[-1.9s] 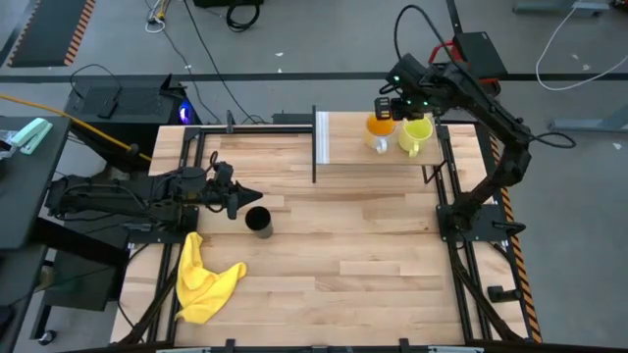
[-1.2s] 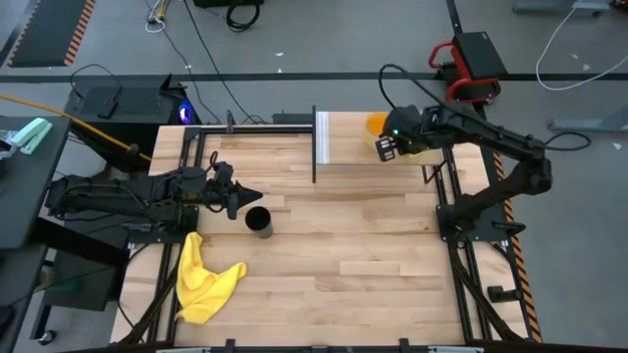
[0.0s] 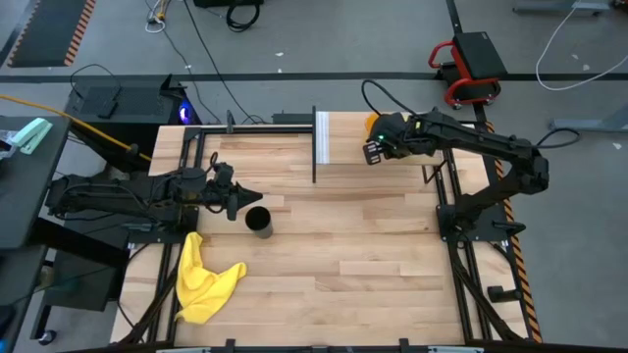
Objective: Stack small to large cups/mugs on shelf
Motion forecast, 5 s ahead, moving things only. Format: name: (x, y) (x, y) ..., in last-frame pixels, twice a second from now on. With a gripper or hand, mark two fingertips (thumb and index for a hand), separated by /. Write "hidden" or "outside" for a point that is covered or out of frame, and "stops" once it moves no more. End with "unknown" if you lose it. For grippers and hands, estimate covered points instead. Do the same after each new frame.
robot's left gripper: (262, 195)/(262, 196) (262, 196)/(262, 196) (262, 196)/(262, 196) (255, 203)/(255, 203) (239, 195)/(239, 195) (228, 204)/(228, 204) (236, 210)/(236, 211) (242, 217)/(242, 217) (247, 226)/(248, 226) (254, 225)/(254, 226) (257, 225)/(258, 225)
robot's right gripper: (384, 148)/(384, 148) (394, 154)/(395, 154) (398, 198)/(399, 198) (381, 240)/(381, 240) (366, 266)/(366, 266) (349, 257)/(350, 257) (344, 250)/(345, 249) (345, 249)/(345, 249) (350, 250)/(350, 250) (349, 245)/(349, 245) (345, 234)/(345, 234)

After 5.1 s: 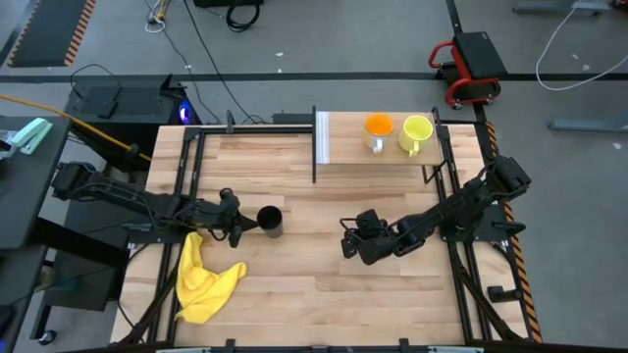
dark grey cup: (270, 222) (278, 220) (286, 219) (289, 219) (289, 219) (289, 219) (294, 219) (303, 218) (323, 223) (341, 226) (345, 227)
robot's left gripper: (258, 225)/(258, 225) (267, 227)/(268, 228) (279, 231)/(279, 231) (289, 241)/(290, 241) (280, 243)/(281, 245) (280, 228)/(282, 235) (284, 224)/(285, 234) (291, 217)/(292, 228) (312, 222)/(313, 234) (330, 225)/(330, 236) (319, 223)/(321, 232)
robot's right gripper: (345, 234)/(345, 234) (345, 234)/(345, 234) (345, 234)/(345, 234) (345, 236)/(345, 236) (346, 244)/(348, 243) (346, 245)/(349, 243) (345, 242)/(348, 240) (344, 234)/(346, 232) (345, 237)/(348, 235) (366, 237)/(369, 235) (375, 230)/(378, 229)

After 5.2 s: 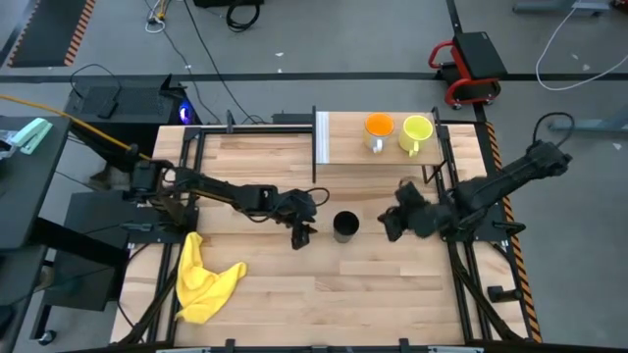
dark grey cup: (345, 227) (345, 227) (345, 227) (345, 227) (345, 227) (345, 227) (345, 228) (346, 227) (345, 203) (345, 162) (346, 140)
robot's left gripper: (314, 222)/(316, 231) (304, 222)/(307, 231) (292, 227)/(295, 235) (293, 226)/(295, 235) (294, 226)/(296, 235) (294, 226)/(296, 235) (295, 226)/(296, 234) (295, 226)/(296, 234) (295, 226)/(297, 234) stops
robot's right gripper: (377, 219)/(380, 217) (375, 199)/(379, 196) (358, 207)/(361, 203) (353, 213)/(358, 208) (352, 219)/(357, 214) (352, 219)/(356, 214) (351, 219)/(354, 216) (353, 218)/(353, 217) (355, 192)/(355, 192) (356, 148)/(356, 148) (359, 122)/(359, 122)

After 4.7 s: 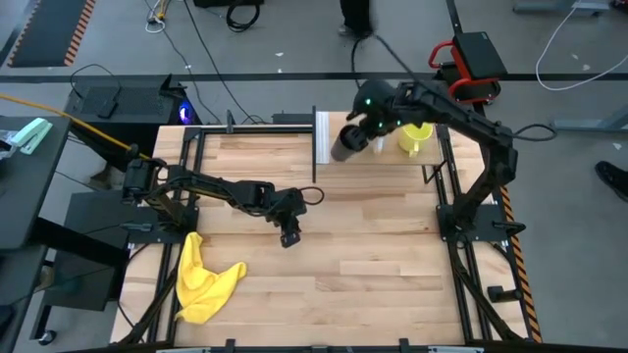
dark grey cup: (347, 144) (345, 138) (344, 127) stops
robot's right gripper: (360, 131)/(360, 131) (356, 123)/(356, 123) (356, 115)/(356, 115) (355, 117)/(355, 117) (354, 118)/(355, 117) (353, 119)/(355, 116) (348, 116)/(352, 112) (360, 96)/(365, 92) (400, 109)/(405, 106) (389, 174)/(393, 170) (358, 212)/(361, 208)

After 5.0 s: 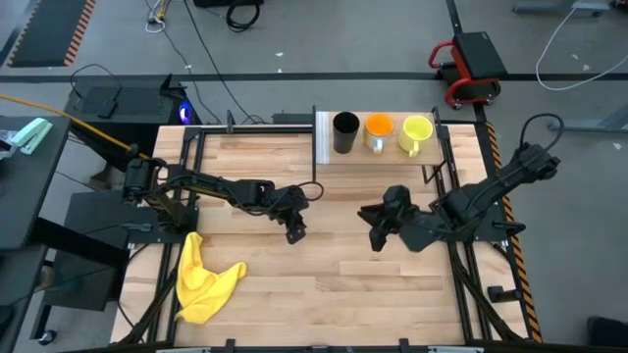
robot's left gripper: (302, 219)/(305, 227) (318, 217)/(320, 224) (278, 174)/(278, 182) (264, 176)/(262, 185) (252, 160)/(250, 170) (230, 149)/(227, 158) (215, 150)/(213, 158) (214, 160)/(211, 167) (217, 160)/(214, 167) stops
robot's right gripper: (358, 212)/(361, 208) (364, 220)/(367, 215) (398, 196)/(398, 191) (413, 211)/(409, 206) (442, 168)/(438, 162) (455, 158)/(452, 153) (454, 159)/(451, 154) (441, 168)/(438, 163) (447, 152)/(445, 148) (442, 162)/(440, 158) (429, 175)/(427, 171)

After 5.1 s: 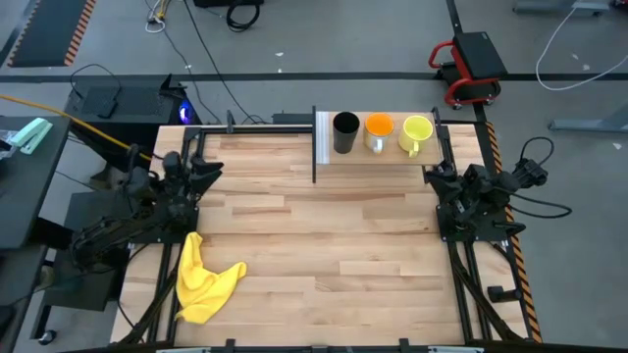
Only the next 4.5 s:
human hand: outside outside outside outside outside outside (0, 311)/(9, 309) (0, 322)/(4, 320) stops
robot's left gripper: (223, 164)/(221, 170) (232, 170)/(231, 177) (240, 182)/(241, 187) stops
robot's right gripper: (428, 176)/(425, 172) (417, 185)/(415, 181) (401, 198)/(401, 193) stops

